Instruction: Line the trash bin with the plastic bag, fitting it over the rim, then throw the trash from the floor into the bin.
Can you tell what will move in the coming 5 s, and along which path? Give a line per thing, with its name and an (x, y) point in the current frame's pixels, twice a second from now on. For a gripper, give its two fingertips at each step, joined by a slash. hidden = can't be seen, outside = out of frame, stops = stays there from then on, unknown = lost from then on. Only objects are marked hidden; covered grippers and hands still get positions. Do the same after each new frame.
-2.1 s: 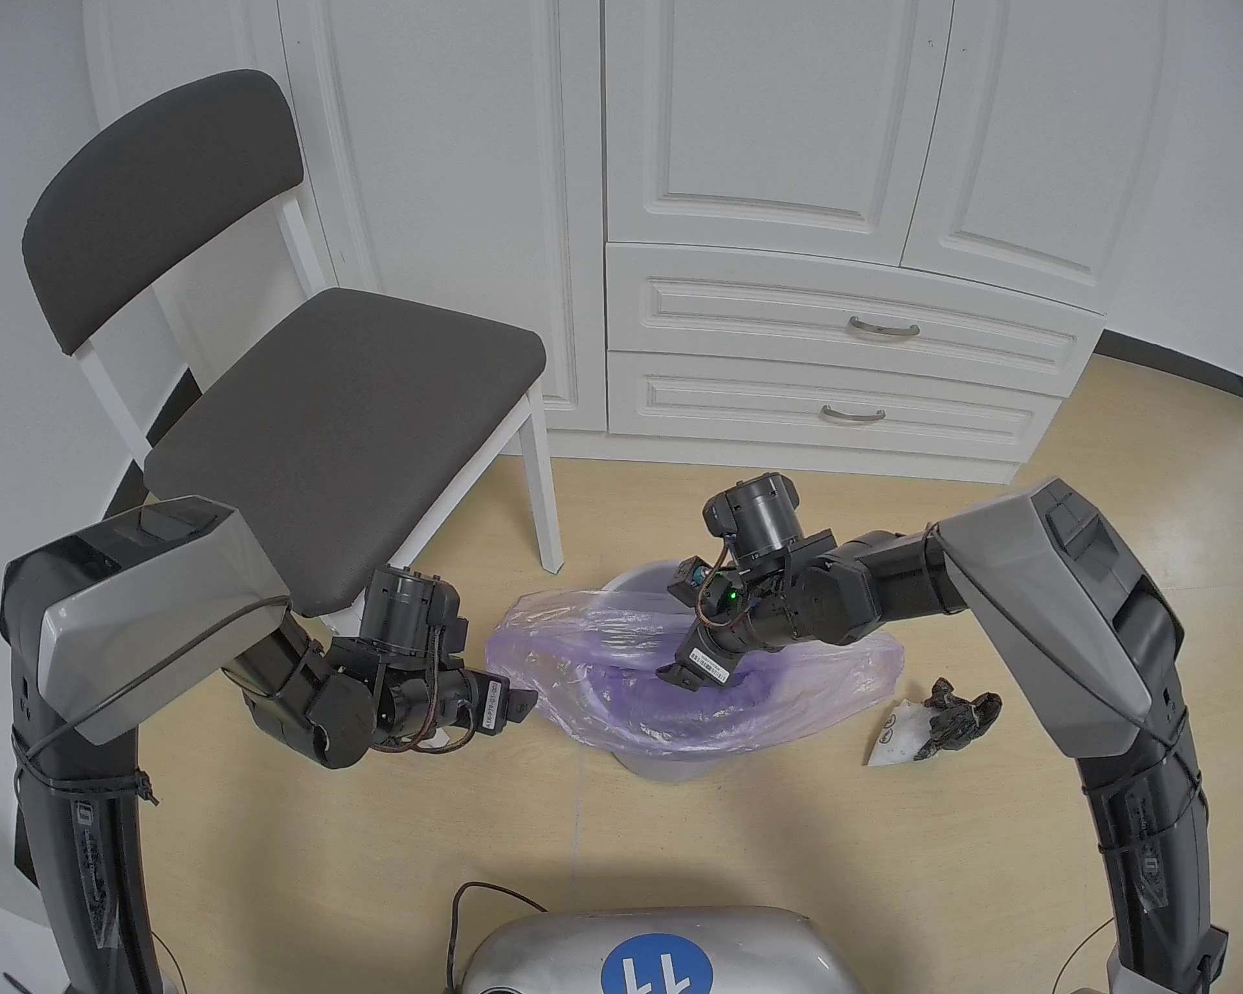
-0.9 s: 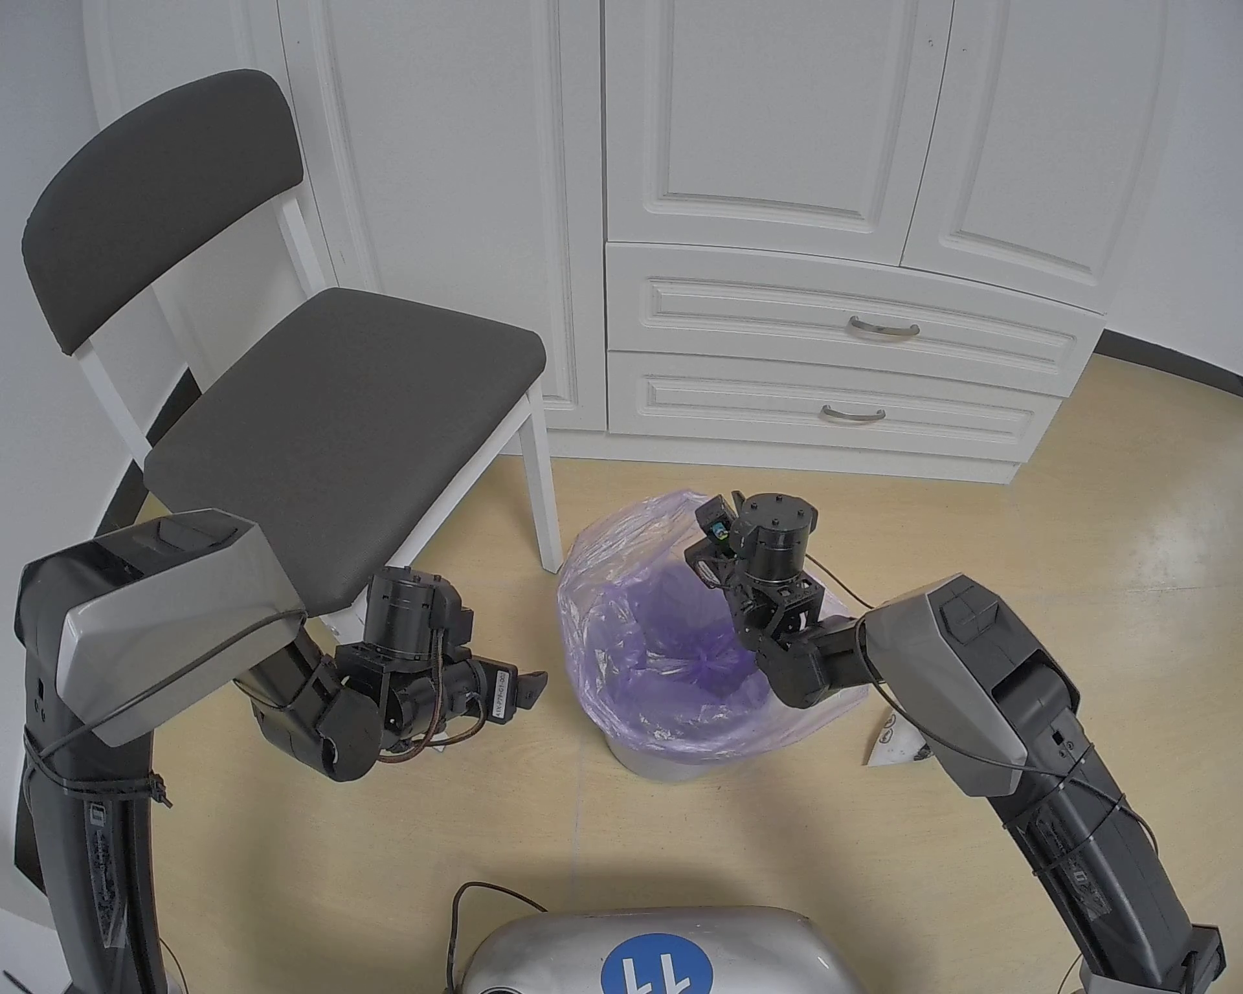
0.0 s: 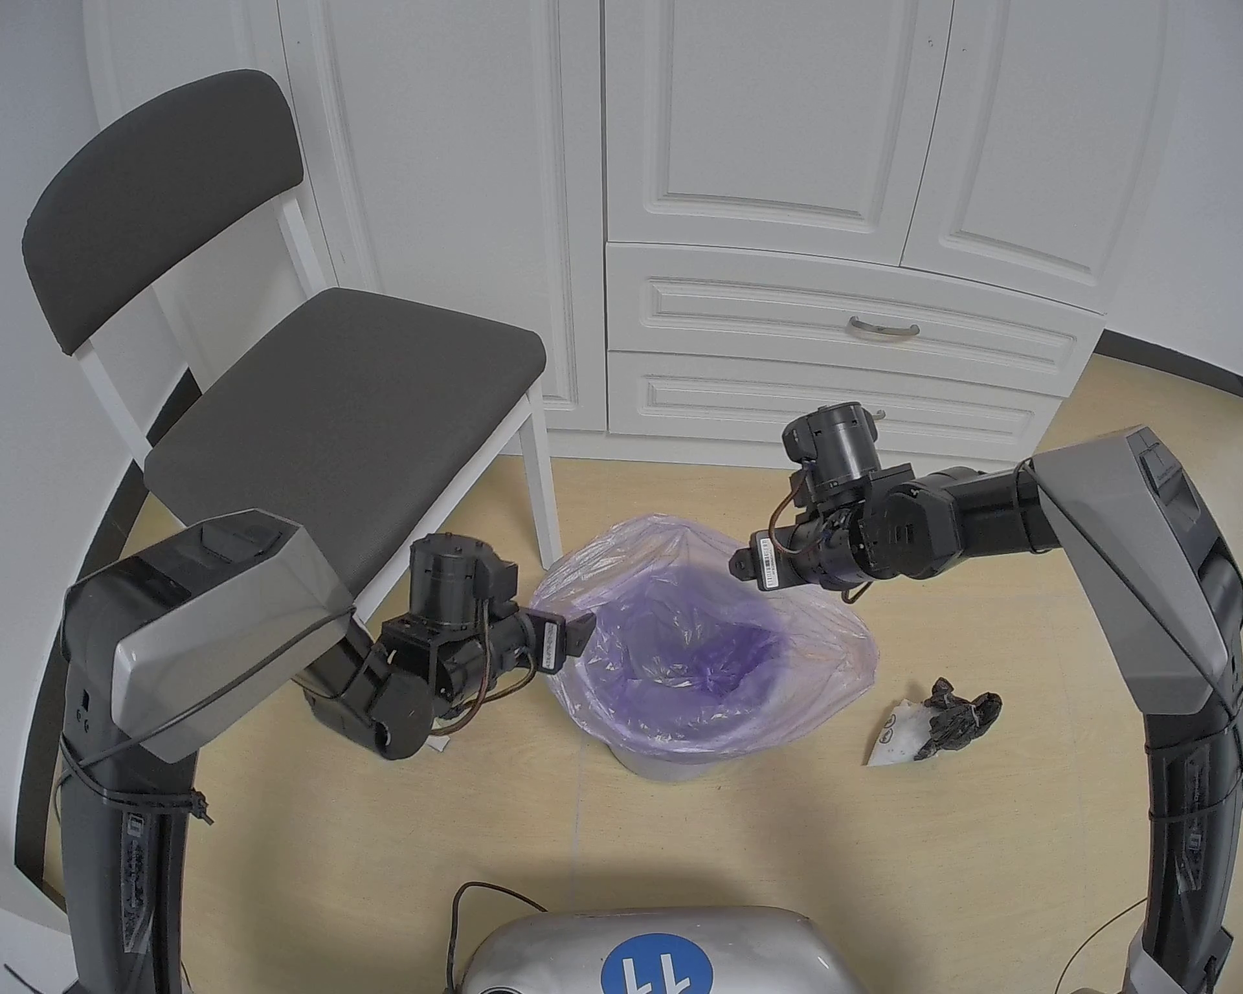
purple plastic bag: (691, 643) (691, 643) (693, 641) (692, 641) (691, 643) (689, 650) (689, 664) (685, 674) stops
robot's left gripper: (502, 599)/(588, 617) (522, 568)/(605, 582) (507, 538)/(587, 539) (506, 537)/(585, 532) (515, 532)/(594, 526) (504, 554)/(580, 549) (503, 593)/(578, 591) (496, 621)/(571, 615) (475, 648)/(557, 648) (478, 703)/(560, 709) (486, 656)/(564, 665)
robot's right gripper: (739, 566)/(825, 551) (792, 590)/(870, 583) (776, 598)/(854, 594) (775, 587)/(850, 590) (783, 592)/(854, 598) (790, 587)/(858, 601) (788, 614)/(855, 623) (792, 610)/(859, 618) (839, 620)/(910, 607) (807, 684)/(873, 669) (797, 677)/(860, 665)

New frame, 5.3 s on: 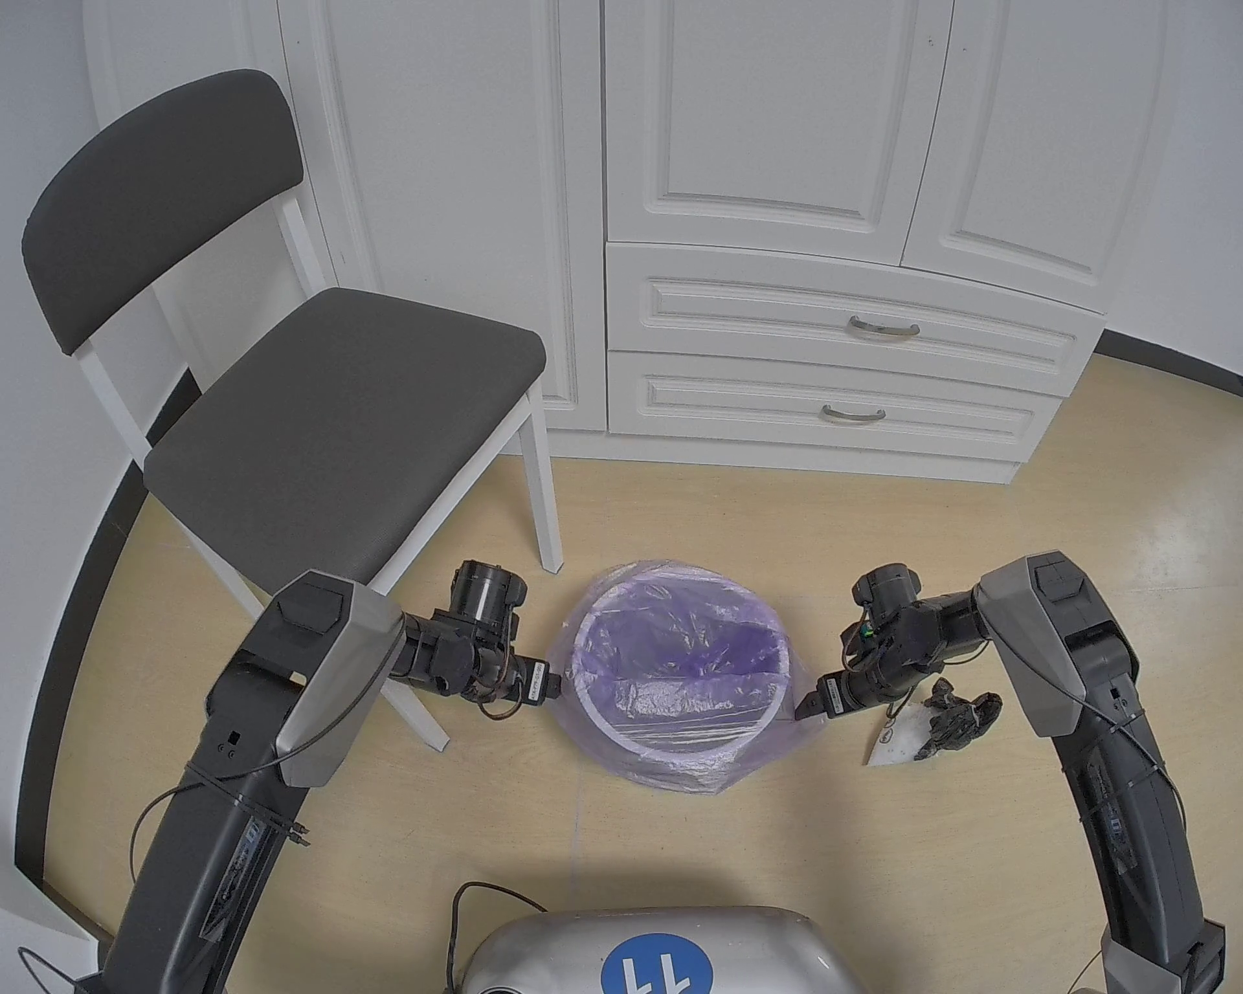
crumpled black and white trash: (932, 726) (932, 726) (932, 726) (932, 726) (932, 726) (932, 726) (928, 719) (870, 671) (778, 598) (687, 526) (666, 503)
robot's left gripper: (485, 669)/(557, 684) (486, 678)/(556, 694) (461, 679)/(541, 703) (454, 693)/(550, 725) (415, 643)/(523, 674) (387, 607)/(499, 636) (398, 612)/(511, 643) (396, 608)/(510, 639) (387, 585)/(503, 615) (313, 517)/(415, 535) (225, 456)/(318, 470)
robot's right gripper: (801, 715)/(862, 699) (805, 702)/(866, 689) (857, 681)/(920, 662) (931, 676)/(992, 657) (947, 686)/(1004, 677) (941, 704)/(995, 699) (943, 725)/(968, 723) (965, 639)/(968, 639) (916, 523)/(920, 523) (745, 490)/(751, 490) (749, 535)/(757, 533)

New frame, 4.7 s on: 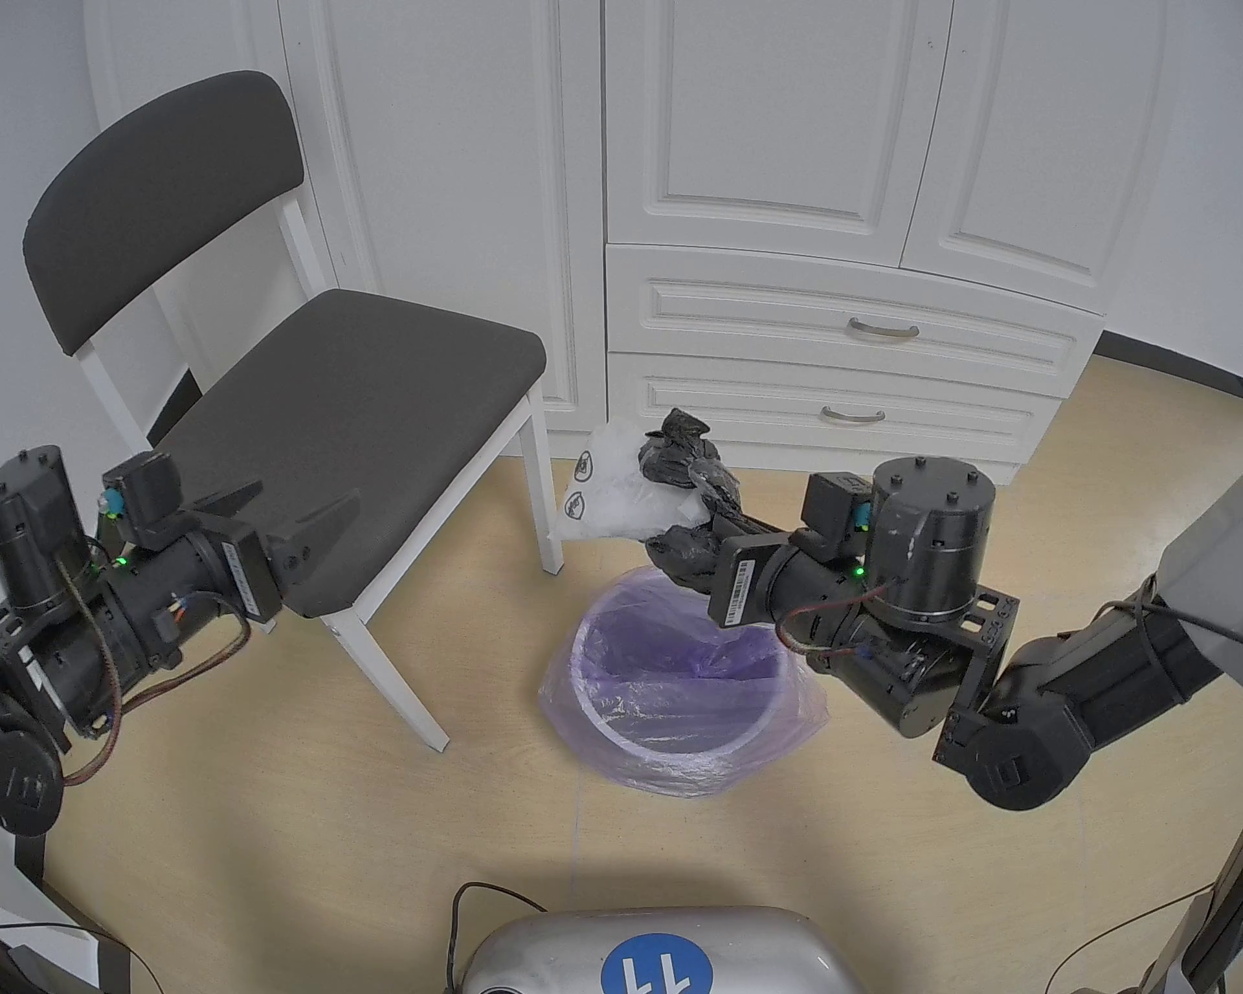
crumpled black and white trash: (651, 497) (676, 508) (701, 518) (711, 509) (703, 608) (696, 651) (691, 660) (688, 647) (690, 671) (701, 709) (705, 678)
robot's left gripper: (258, 485)/(352, 496) (227, 459)/(321, 476) (237, 469)/(332, 487) (236, 467)/(331, 484) (239, 472)/(333, 491) (241, 478)/(336, 498) (237, 478)/(332, 498) (236, 478)/(331, 498) (236, 480)/(331, 503) stops
robot's right gripper: (723, 519)/(729, 519) (774, 565)/(781, 563) (767, 524)/(774, 526) (757, 508)/(763, 512) (742, 598)/(747, 601) (734, 620)/(740, 623) (713, 651)/(720, 653) (720, 604)/(725, 607) (732, 665)/(738, 666) (727, 701)/(733, 702) (739, 690)/(744, 691)

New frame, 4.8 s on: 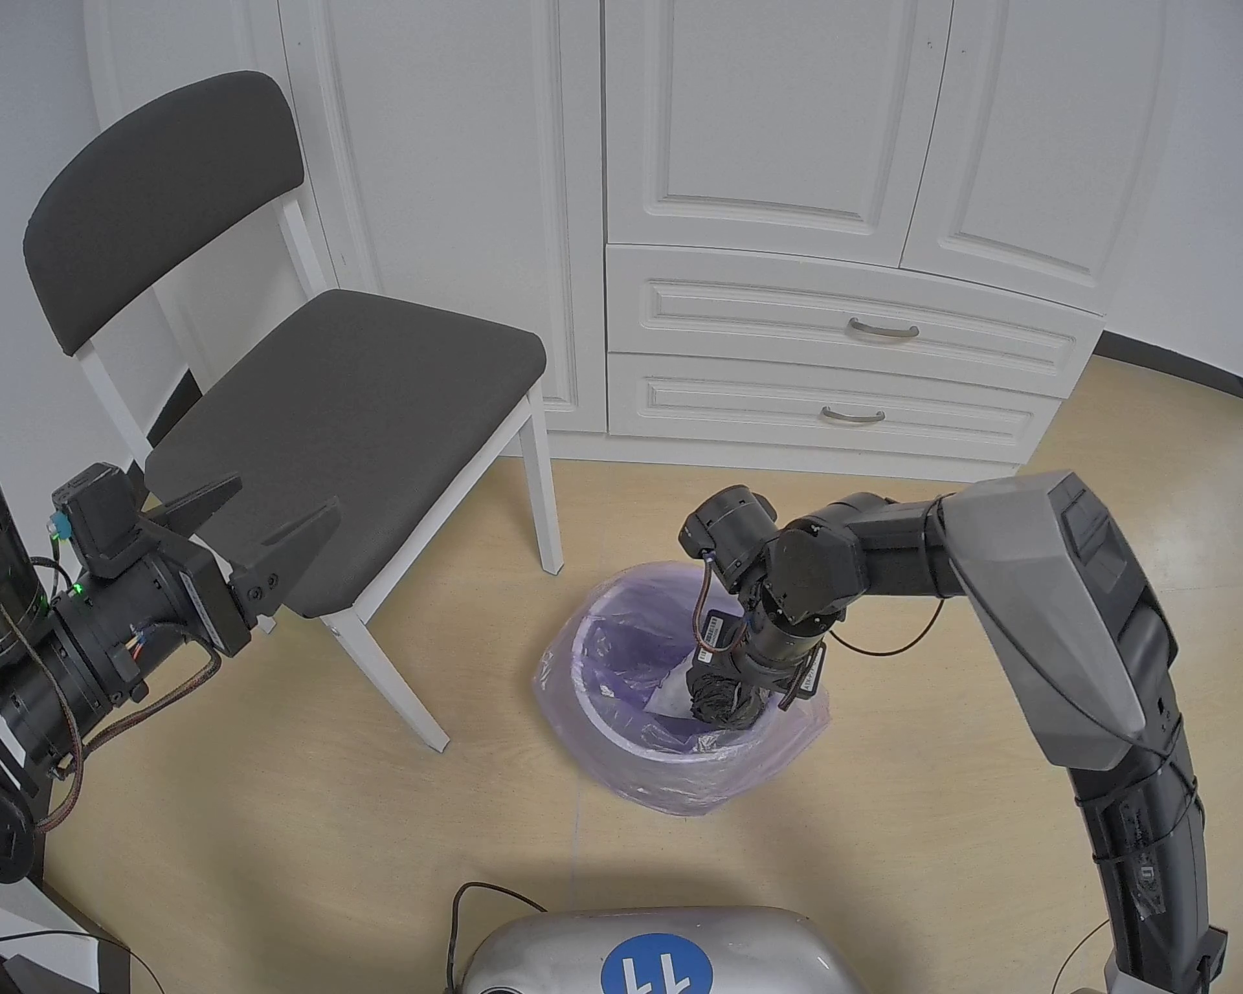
crumpled black and white trash: (709, 691) (699, 658) (699, 643) (695, 714) (695, 656) (684, 660) (696, 627) (702, 628) (700, 680) (694, 703) (685, 706)
robot's right gripper: (739, 680)/(744, 681) (734, 644)/(739, 646) (731, 631)/(736, 634) (720, 703)/(725, 705) (722, 641)/(727, 644) (723, 652)/(727, 655) (735, 636)/(740, 639) (729, 606)/(734, 609) (714, 673)/(719, 675) (721, 695)/(727, 697) (672, 670)/(747, 704)

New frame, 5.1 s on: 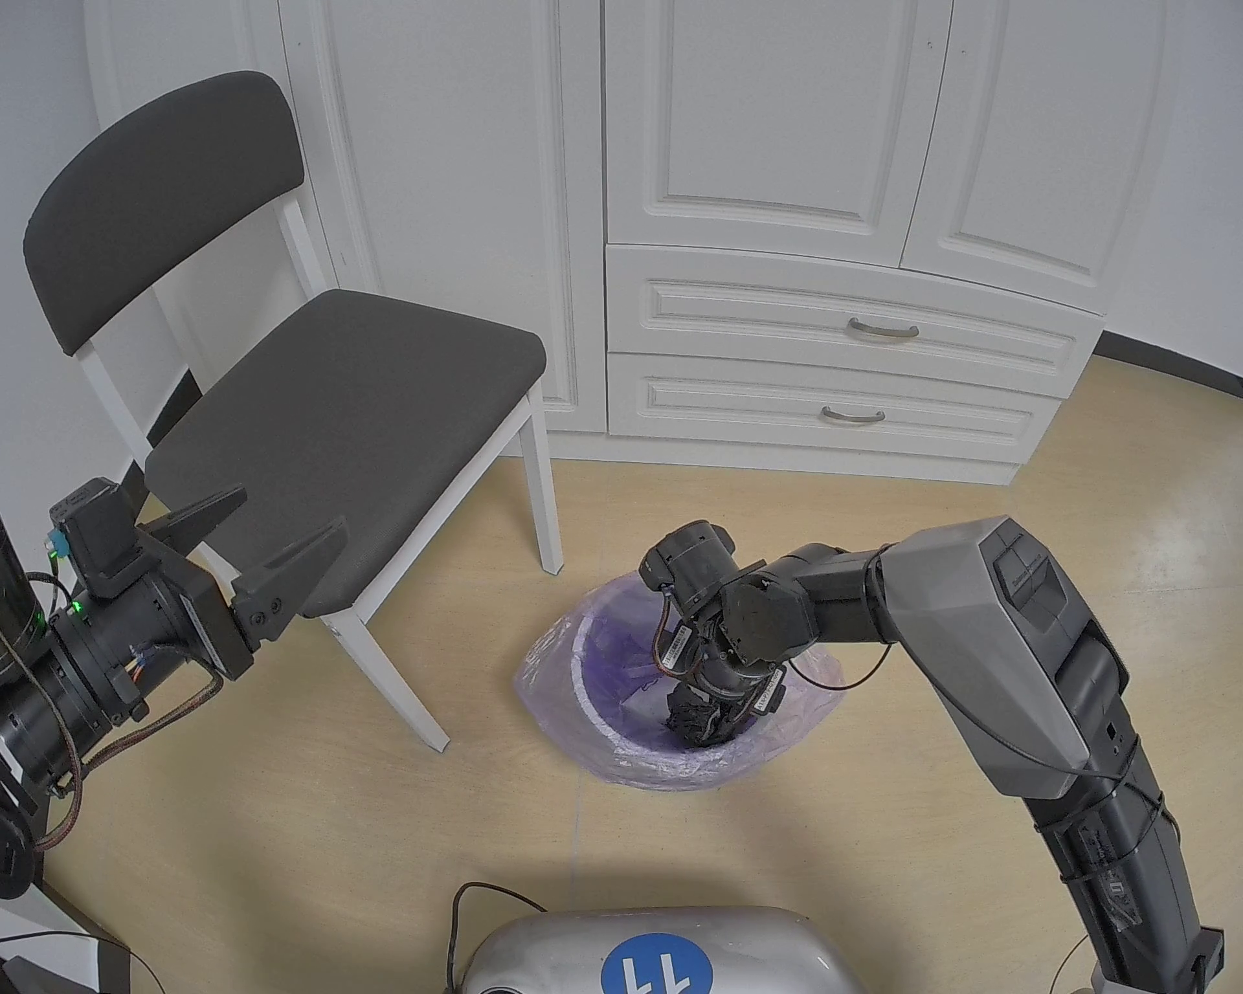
robot's left gripper: (241, 492)/(337, 523) (273, 522)/(373, 565) (390, 616)/(493, 667) (457, 647)/(536, 694) (469, 614)/(532, 660) (500, 640)/(551, 692) (503, 664)/(551, 715) (469, 651)/(524, 709) (436, 647)/(504, 716) (408, 623)/(492, 691) (375, 569)/(479, 619)
robot's right gripper: (669, 661)/(751, 700) (682, 598)/(776, 637) (762, 602)/(864, 590) (839, 586)/(932, 560) (851, 601)/(940, 573) (837, 630)/(922, 599) (825, 660)/(908, 628) (838, 654)/(920, 619) (823, 638)/(897, 611) (807, 669)/(873, 642) (778, 681)/(841, 661)

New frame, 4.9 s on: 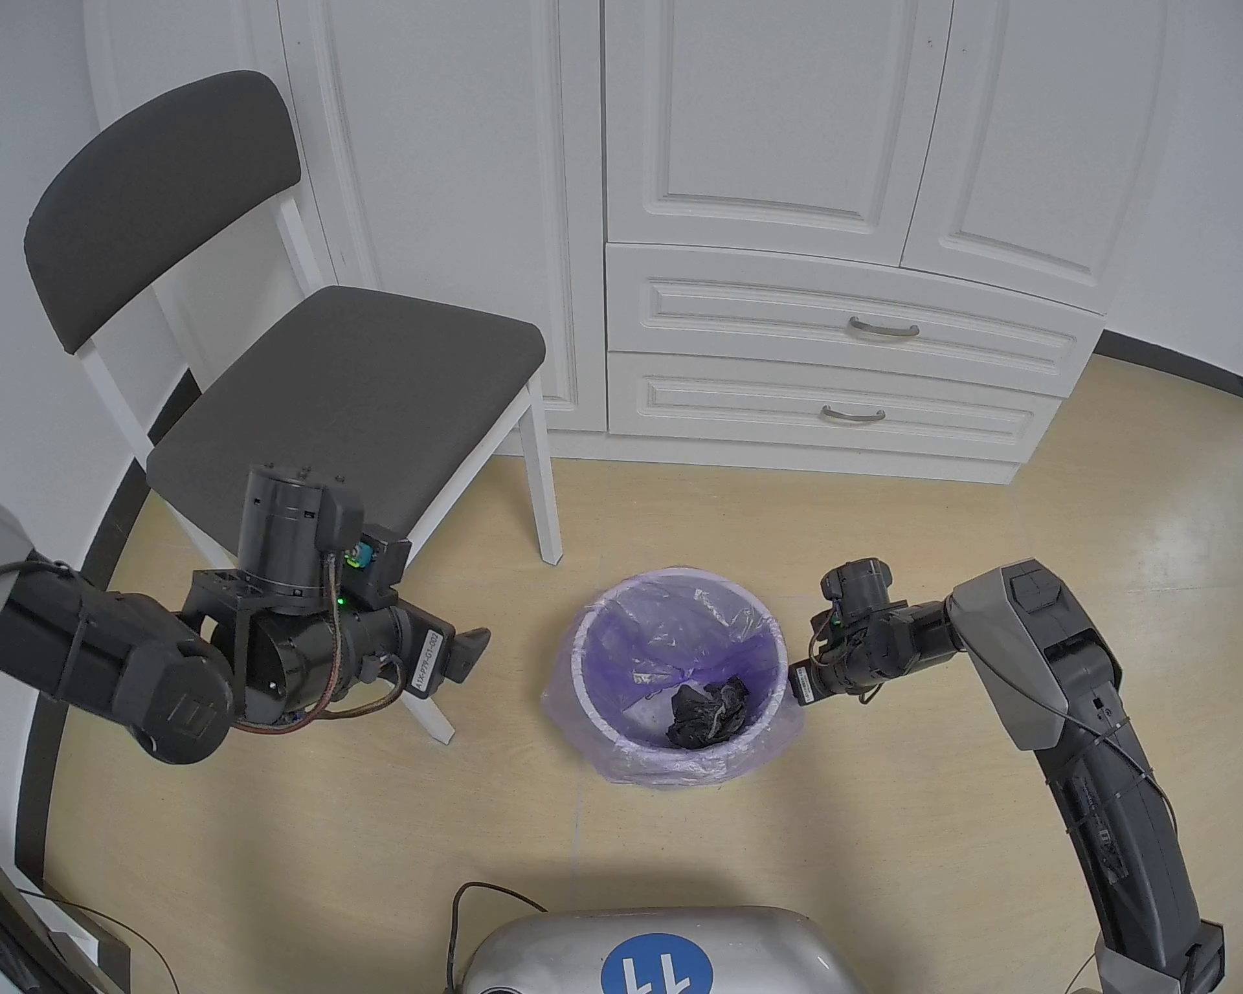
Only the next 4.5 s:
robot's left gripper: (378, 579)/(480, 630) (362, 558)/(473, 596) (331, 536)/(444, 547) (134, 439)/(229, 418) outside/(62, 374) outside outside (35, 822)/(116, 858) (49, 831)/(135, 872) unknown
robot's right gripper: (777, 692)/(839, 670) (813, 645)/(880, 634) (908, 544)/(979, 562) (1077, 352)/(1149, 394) outside outside (1242, 765)/outside (1143, 863)/(1213, 813) (1146, 859)/(1216, 808) unknown

